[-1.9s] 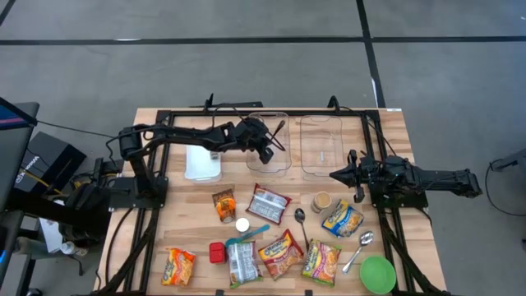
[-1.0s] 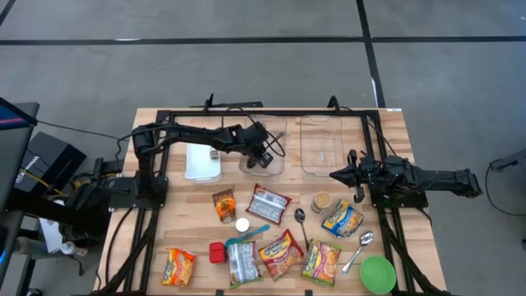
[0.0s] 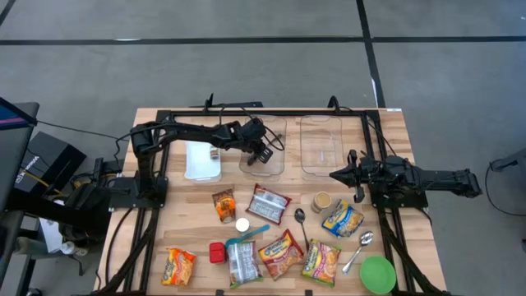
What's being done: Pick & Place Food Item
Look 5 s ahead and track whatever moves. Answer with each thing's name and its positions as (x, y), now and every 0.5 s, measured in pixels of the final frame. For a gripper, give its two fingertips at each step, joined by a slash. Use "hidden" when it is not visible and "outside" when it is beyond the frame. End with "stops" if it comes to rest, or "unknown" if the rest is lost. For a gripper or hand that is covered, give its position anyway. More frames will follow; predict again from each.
robot's left gripper: (262, 146)/(264, 148) (265, 140)/(268, 142) (257, 140)/(258, 144) (242, 185)/(241, 189) (233, 214)/(233, 216) (228, 221)/(228, 224) (222, 221)/(220, 224) (227, 233)/(226, 234) (241, 259)/(241, 259) (230, 244)/(230, 244) (218, 245)/(218, 245)

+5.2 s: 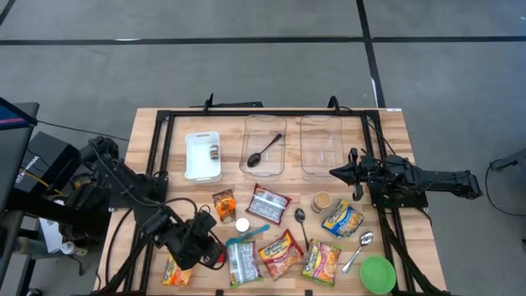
robot's left gripper: (221, 245)/(221, 245) (230, 240)/(230, 240) (225, 240)/(225, 240) (220, 244)/(220, 244) (216, 247)/(216, 247) (211, 254)/(211, 254) (212, 250)/(216, 249) (208, 249)/(221, 247) (209, 250)/(225, 248) stops

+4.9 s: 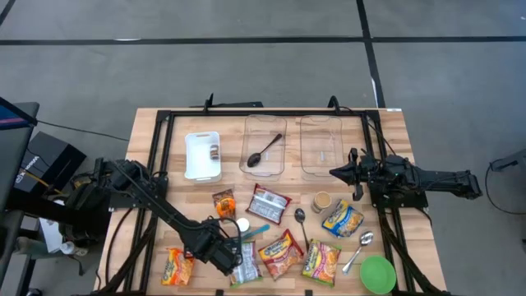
robot's left gripper: (211, 251)/(224, 250) (211, 252)/(224, 251) (211, 252)/(224, 251) (211, 253)/(224, 252) (211, 253)/(224, 252) (201, 244)/(214, 243) (185, 216)/(199, 214) (186, 179)/(199, 176) (188, 151)/(201, 147) (186, 135)/(198, 132) (189, 140)/(200, 137)

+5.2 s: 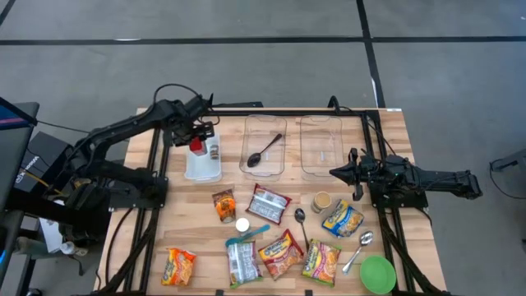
robot's left gripper: (190, 143)/(201, 140) (190, 146)/(201, 143) (191, 149)/(202, 146) (192, 149)/(204, 146) (192, 149)/(204, 145) (193, 145)/(205, 141) (201, 149)/(210, 147) (220, 152)/(225, 158) (226, 148)/(228, 155) (228, 158)/(224, 167) (238, 205)/(235, 214)

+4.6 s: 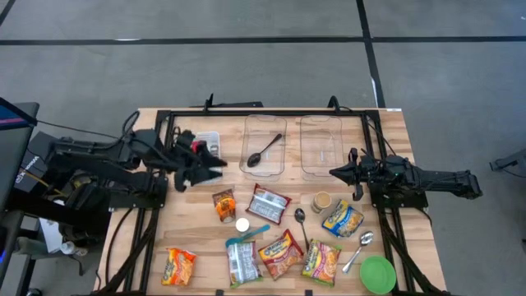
robot's left gripper: (228, 166)/(224, 176) (238, 210)/(237, 218) (221, 212)/(225, 216) (227, 212)/(229, 218) (238, 217)/(239, 225) (244, 211)/(246, 227) (255, 209)/(253, 226) (256, 201)/(252, 215) (256, 191)/(258, 204) (247, 209)/(251, 217) (238, 217)/(241, 224)

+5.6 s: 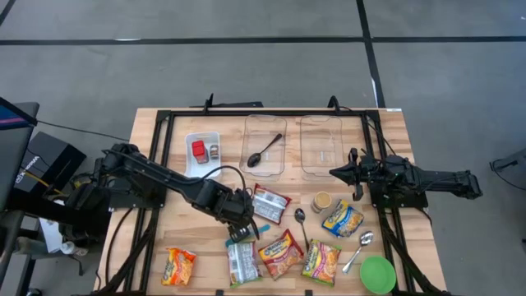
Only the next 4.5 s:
robot's left gripper: (236, 213)/(242, 224) (240, 212)/(248, 230) (240, 214)/(247, 232) (240, 213)/(248, 231) (240, 216)/(247, 233) (240, 214)/(247, 232) (238, 210)/(245, 227) (234, 208)/(242, 226) stops

